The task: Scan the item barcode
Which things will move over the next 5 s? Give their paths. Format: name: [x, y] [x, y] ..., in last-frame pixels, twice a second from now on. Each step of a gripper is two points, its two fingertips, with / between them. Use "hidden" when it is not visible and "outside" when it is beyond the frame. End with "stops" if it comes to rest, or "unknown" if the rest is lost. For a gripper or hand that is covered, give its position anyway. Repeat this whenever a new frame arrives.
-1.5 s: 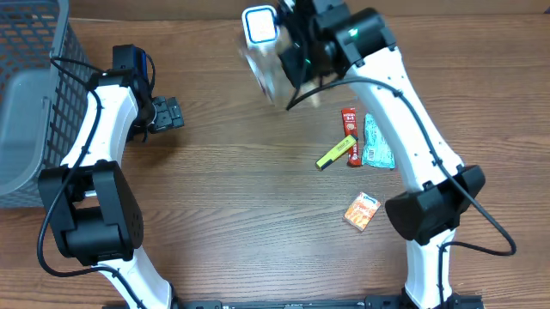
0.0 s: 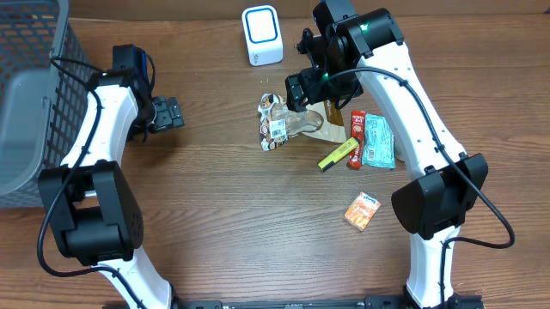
robot's right gripper: [290, 108]/[329, 96] [309, 91]/[355, 73] [385, 144]/[445, 108] [414, 209]/[476, 179] [396, 186]/[454, 161] [379, 177]/[423, 161] [370, 182]/[410, 170] stops

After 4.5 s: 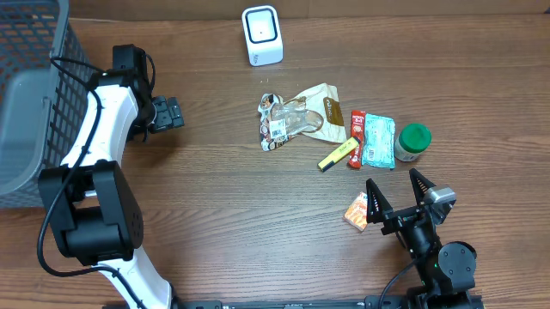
robot's left gripper: [136, 136]/[174, 124] [136, 136]/[175, 124] [104, 102]/[152, 86] [84, 100]/[138, 82] [104, 151]/[155, 135] [125, 212]/[171, 197] [117, 164]/[168, 159] [127, 168]/[176, 169] [145, 182]/[190, 181] stops

